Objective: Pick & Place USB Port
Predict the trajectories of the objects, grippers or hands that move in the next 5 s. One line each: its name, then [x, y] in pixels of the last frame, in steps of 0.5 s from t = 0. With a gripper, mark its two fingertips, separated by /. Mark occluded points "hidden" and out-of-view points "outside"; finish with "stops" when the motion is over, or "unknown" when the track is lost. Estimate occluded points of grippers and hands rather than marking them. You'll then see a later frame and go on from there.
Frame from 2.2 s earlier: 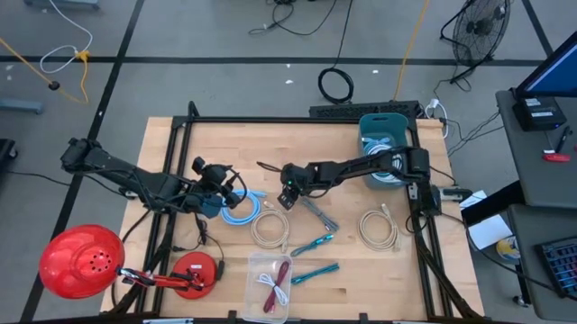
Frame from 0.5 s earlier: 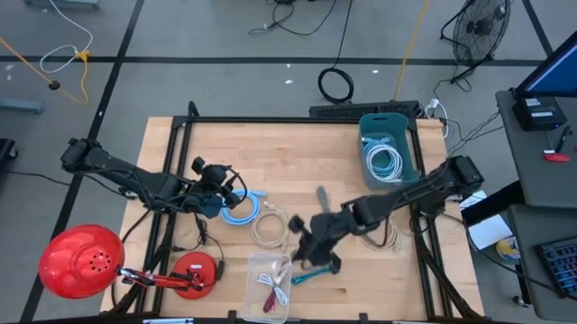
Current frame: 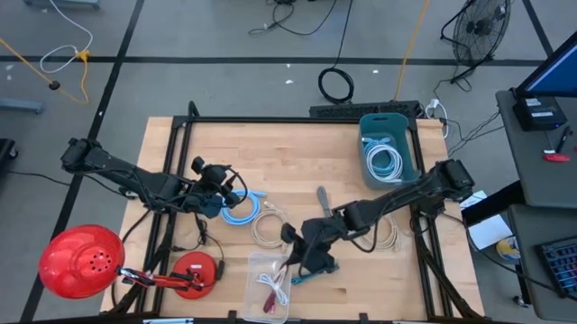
cream bundled USB cable: [281, 273] [273, 283] stops
blue coiled cable: [240, 206] [240, 206] [240, 206] [240, 206] [240, 206] [240, 206] [240, 206] [240, 206] [240, 206] [243, 191] [252, 180]
robot's left gripper: [232, 165]/[238, 172] [232, 165]/[238, 172] [230, 166]/[237, 173] [230, 166]/[237, 173] [230, 166]/[237, 173] [221, 163]/[228, 169] [226, 169]/[233, 174] [231, 179]/[240, 191] [234, 188]/[240, 198] [235, 179]/[236, 180] [243, 170]/[244, 171]
robot's right gripper: [288, 266]/[288, 266] [276, 277]/[276, 277] [277, 286]/[277, 286] [277, 285]/[276, 284] [272, 287]/[267, 283] [261, 247]/[260, 242] [317, 184]/[318, 181] [338, 181]/[340, 178] [336, 187]/[338, 184] [331, 188]/[333, 185] [318, 186]/[320, 183]

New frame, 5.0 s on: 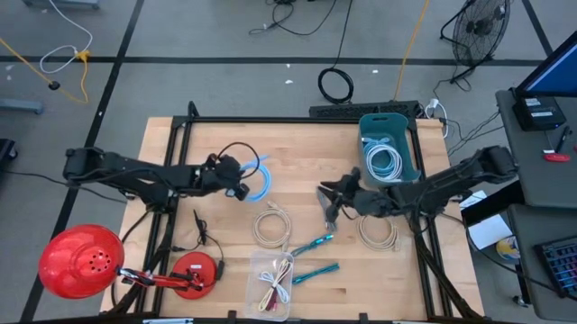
blue coiled cable: [252, 180] [255, 178] [258, 176] [260, 176] [260, 176] [267, 173] [305, 155] [343, 138] [353, 136] [356, 138] [360, 140]
robot's left gripper: [243, 170]/[244, 171] [245, 164]/[247, 165] [248, 162]/[249, 163] [249, 161]/[250, 162] [249, 162]/[250, 163] [249, 162]/[250, 164] [224, 159]/[232, 164] stops
robot's right gripper: [318, 186]/[320, 183] [296, 180]/[301, 174] [294, 177]/[297, 170] [273, 188]/[276, 180] [266, 189]/[269, 181] [268, 185]/[268, 183] [274, 179]/[275, 177] [338, 156]/[339, 154] [379, 149]/[379, 146] [374, 141]/[375, 139] [365, 155]/[365, 153]

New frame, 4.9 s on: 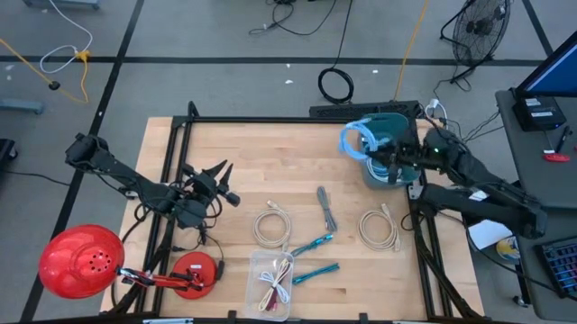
blue coiled cable: [359, 140] [367, 136] [375, 132] [381, 131] [389, 131] [389, 139] [389, 146] [386, 150] [387, 156] [385, 160] [384, 163]
robot's right gripper: [367, 150]/[367, 149] [373, 145]/[373, 144] [383, 139]/[384, 138] [390, 136]/[391, 136] [394, 136]/[395, 136] [388, 147]/[389, 146] [393, 147]/[398, 147] [388, 150]/[393, 151] [387, 157]/[392, 157] [386, 167]/[391, 167] [395, 145]/[401, 144]

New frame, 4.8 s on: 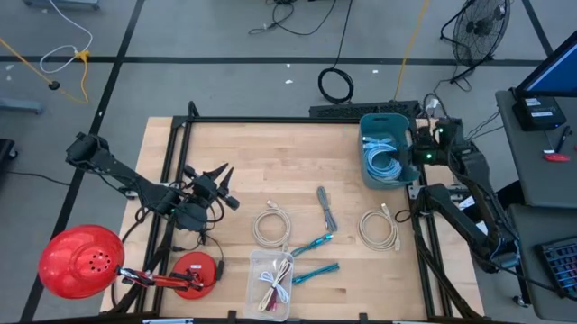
robot's right gripper: [386, 151]/[391, 150] [404, 149]/[412, 148] [403, 160]/[404, 160] [400, 155]/[400, 155] [399, 159]/[399, 159] [397, 164]/[397, 164] [390, 153]/[390, 153] [373, 156]/[373, 156] [347, 182]/[347, 182] [322, 211]/[322, 210] [327, 205]/[328, 203]

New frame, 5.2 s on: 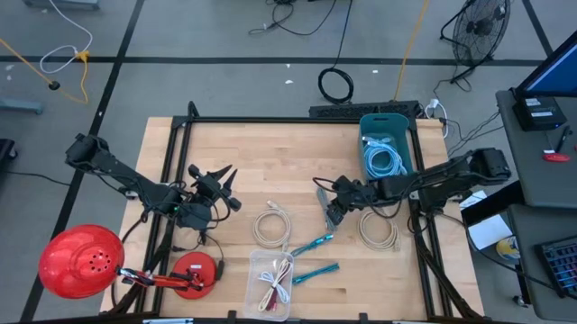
gray bundled USB cable: [326, 209] [327, 209] [323, 207] [309, 206] [297, 211] [294, 222] [289, 222] [269, 222] [261, 214] [260, 205] [260, 203]
robot's left gripper: [233, 166]/[238, 169] [233, 166]/[238, 170] [233, 166]/[238, 170] [233, 163]/[237, 166] [258, 163]/[260, 168] [244, 208]/[239, 213] [253, 198]/[247, 209] [255, 197]/[248, 211] [256, 200]/[250, 214] [257, 197]/[251, 211] [258, 192]/[254, 205]
robot's right gripper: [327, 206]/[330, 202] [323, 208]/[329, 202] [325, 207]/[326, 205] [301, 204]/[301, 203] [298, 211]/[298, 210] [297, 228]/[297, 227] [290, 224]/[290, 223] [271, 222]/[271, 221] [263, 214]/[263, 213] [263, 207]/[263, 207] [262, 204]/[262, 204]

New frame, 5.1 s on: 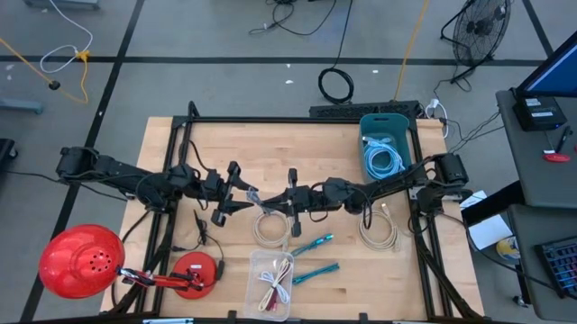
gray bundled USB cable: [260, 202] [257, 200] [253, 202] [253, 203] [253, 204] [255, 206] [265, 225] [267, 241] [260, 260] [257, 277] [266, 288]
robot's left gripper: [258, 191]/[254, 204] [257, 189]/[253, 203] [259, 190]/[255, 204] [258, 194]/[255, 205] [256, 201]/[256, 203] [258, 205]/[258, 206] [273, 230]/[272, 230] [270, 247]/[269, 247] [265, 260]/[264, 260] [262, 271]/[261, 271] [268, 293]/[267, 294]
robot's right gripper: [262, 204]/[262, 204] [260, 202]/[260, 202] [255, 203]/[255, 203] [255, 204]/[255, 204] [256, 211]/[256, 209] [290, 249]/[287, 242] [292, 238]/[291, 232] [296, 237]/[295, 232] [297, 237]/[296, 233] [297, 235]/[296, 232] [296, 232]/[296, 229]

